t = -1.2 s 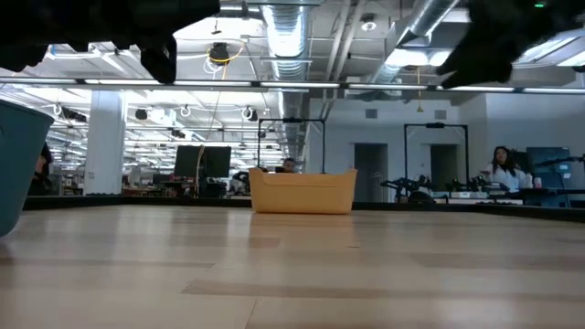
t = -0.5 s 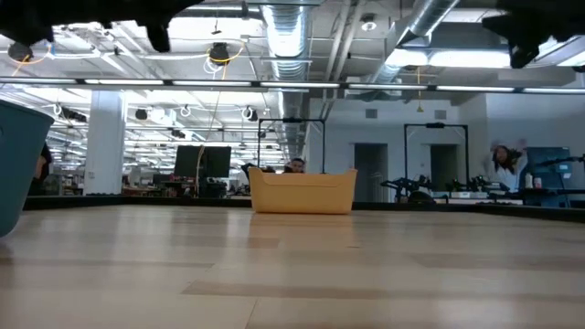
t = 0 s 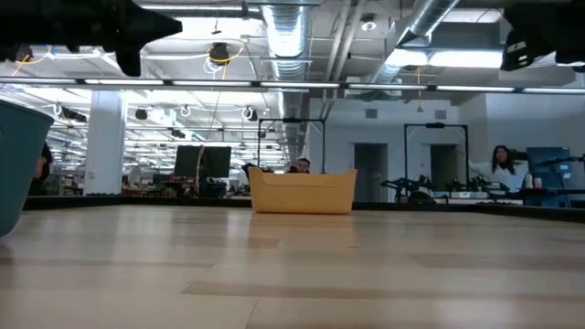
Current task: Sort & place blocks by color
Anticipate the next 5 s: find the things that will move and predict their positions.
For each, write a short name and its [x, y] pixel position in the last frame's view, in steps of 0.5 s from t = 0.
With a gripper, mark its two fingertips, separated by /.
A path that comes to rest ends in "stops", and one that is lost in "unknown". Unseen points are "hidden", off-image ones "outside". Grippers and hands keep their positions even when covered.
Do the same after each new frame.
robot's left gripper: [182, 24]/[182, 24] [169, 51]/[169, 51] [159, 67]/[159, 67] [147, 65]/[147, 65] [141, 63]/[141, 63] [130, 61]/[130, 61] stops
robot's right gripper: [507, 15]/[504, 16] [494, 55]/[493, 55] [506, 58]/[506, 58] [499, 64]/[498, 65] [496, 67]/[489, 71] stops

